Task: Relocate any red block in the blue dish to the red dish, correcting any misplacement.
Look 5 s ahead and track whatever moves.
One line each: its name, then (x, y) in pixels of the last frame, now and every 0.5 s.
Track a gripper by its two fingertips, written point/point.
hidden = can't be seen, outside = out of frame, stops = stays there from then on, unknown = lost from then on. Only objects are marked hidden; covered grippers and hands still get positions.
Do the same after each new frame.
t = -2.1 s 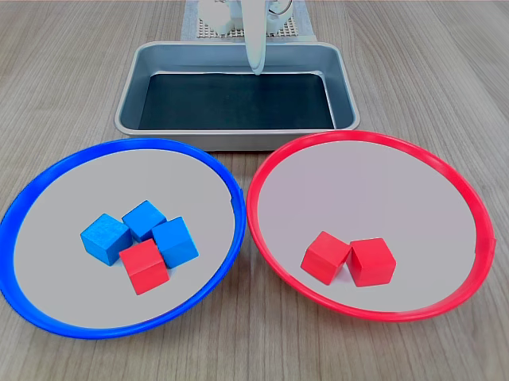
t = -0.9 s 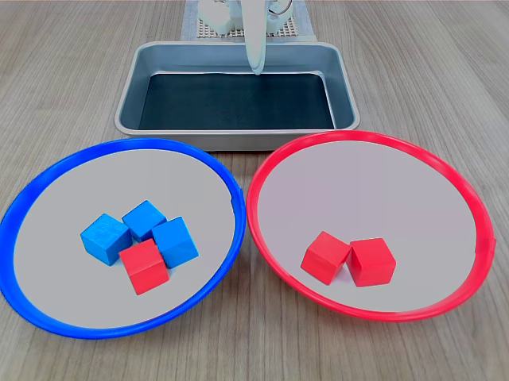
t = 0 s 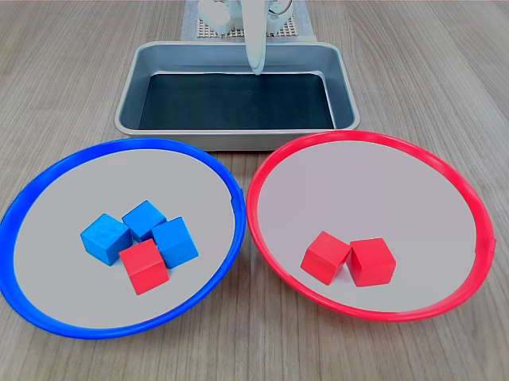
white robot gripper: (258, 74)/(254, 67) (258, 74)/(254, 67) (257, 74)/(254, 67) (226, 39)/(226, 31) (166, 69)/(172, 65) (121, 146)/(133, 152) (107, 206)/(127, 225) (109, 238)/(133, 267) (122, 252)/(148, 283) (130, 256)/(153, 286) (128, 256)/(147, 286)

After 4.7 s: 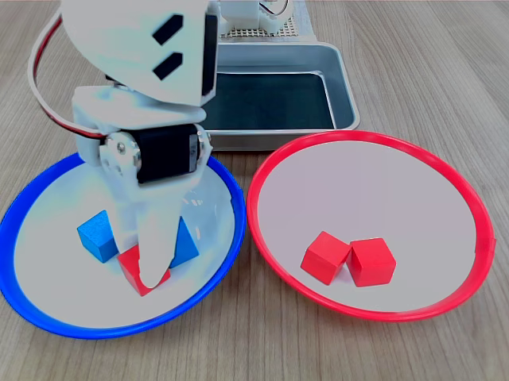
red cube: (143, 268) (142, 266) (225, 204) (340, 166) (340, 198) (343, 216) (350, 222) (354, 224) stops
white robot gripper: (130, 256)/(150, 286) (128, 255)/(145, 286) (205, 194)/(236, 220) (317, 163)/(362, 179) (319, 188)/(363, 208) (323, 204)/(365, 225) (328, 207)/(378, 227) (337, 187)/(404, 216) outside outside (261, 50)/(259, 42)

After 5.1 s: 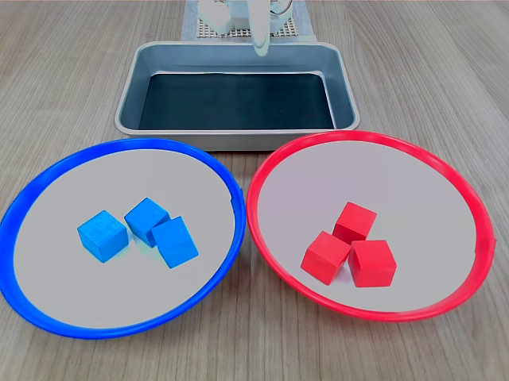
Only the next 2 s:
white robot gripper: (262, 55)/(260, 47) (258, 71)/(254, 65) stops

